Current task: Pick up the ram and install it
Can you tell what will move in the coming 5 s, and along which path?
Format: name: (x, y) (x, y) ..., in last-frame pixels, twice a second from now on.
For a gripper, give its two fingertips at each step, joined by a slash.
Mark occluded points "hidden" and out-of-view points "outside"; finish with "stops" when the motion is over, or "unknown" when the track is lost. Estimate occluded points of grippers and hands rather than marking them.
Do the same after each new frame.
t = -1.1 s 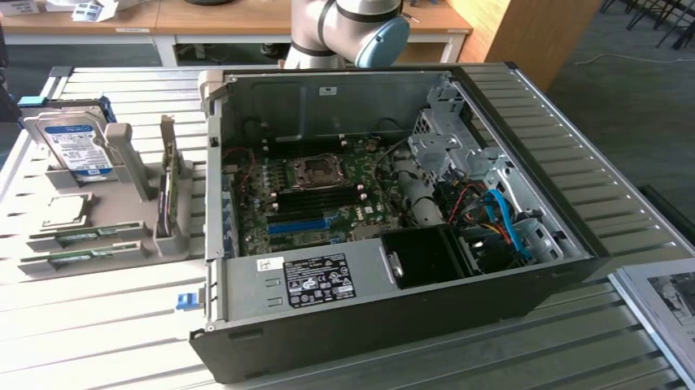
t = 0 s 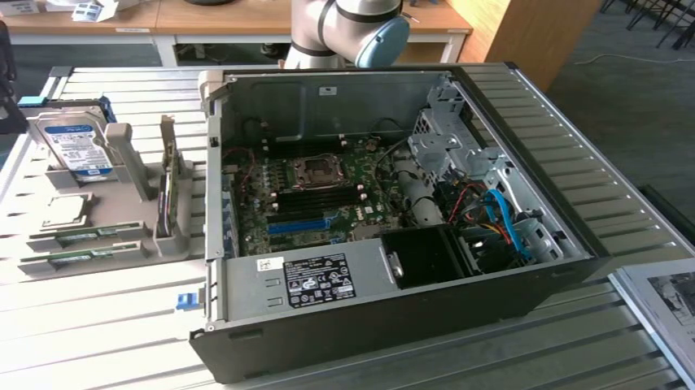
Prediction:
black robot gripper: (15, 133)/(21, 126) (18, 139)/(24, 131) (21, 144)/(27, 136) (24, 150)/(30, 142) (26, 153)/(31, 145) (26, 153)/(31, 145) (26, 153)/(31, 145) (27, 155)/(33, 148) (29, 159)/(35, 151) (32, 163)/(37, 155) (35, 167)/(40, 159)

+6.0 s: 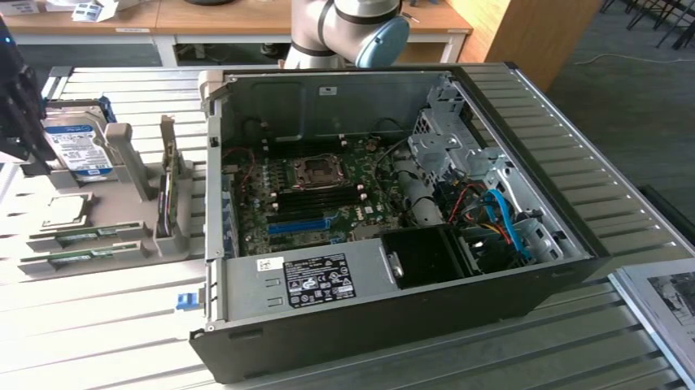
black robot gripper: (41, 174)/(46, 167) (46, 181)/(51, 173) (52, 188)/(56, 180) (57, 195)/(61, 186) (60, 199)/(64, 191) (63, 203)/(67, 194) (66, 206)/(69, 198) (68, 210)/(71, 201) stops

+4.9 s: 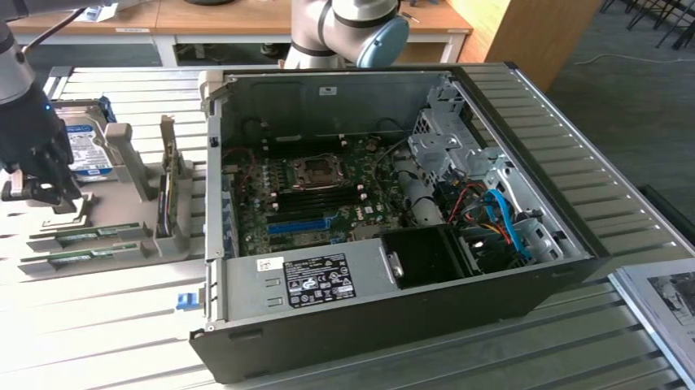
black robot gripper: (68, 212)/(72, 204) (68, 215)/(71, 207) (67, 219)/(70, 210) (66, 222)/(69, 213) (65, 226)/(68, 217) (63, 230)/(66, 221) (62, 233)/(65, 225) (61, 236)/(65, 227) (61, 238)/(64, 230) stops

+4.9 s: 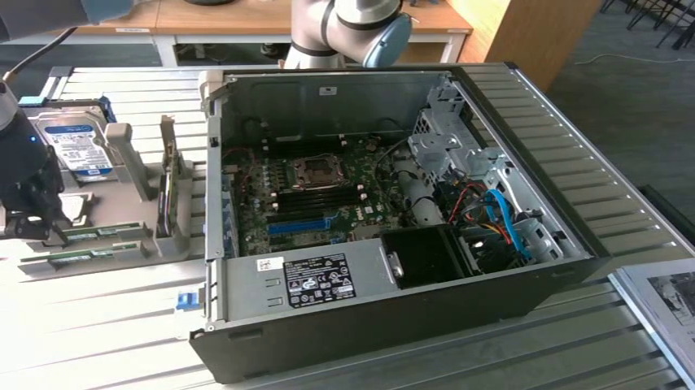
black robot gripper: (60, 243)/(63, 234) (61, 246)/(64, 237) (63, 248)/(66, 239) (66, 251)/(69, 242) (68, 253)/(71, 245) (70, 255)/(73, 247) (73, 257)/(76, 248) (78, 256)/(81, 248) (83, 256)/(86, 247) (88, 256)/(91, 247) (91, 255)/(94, 246)

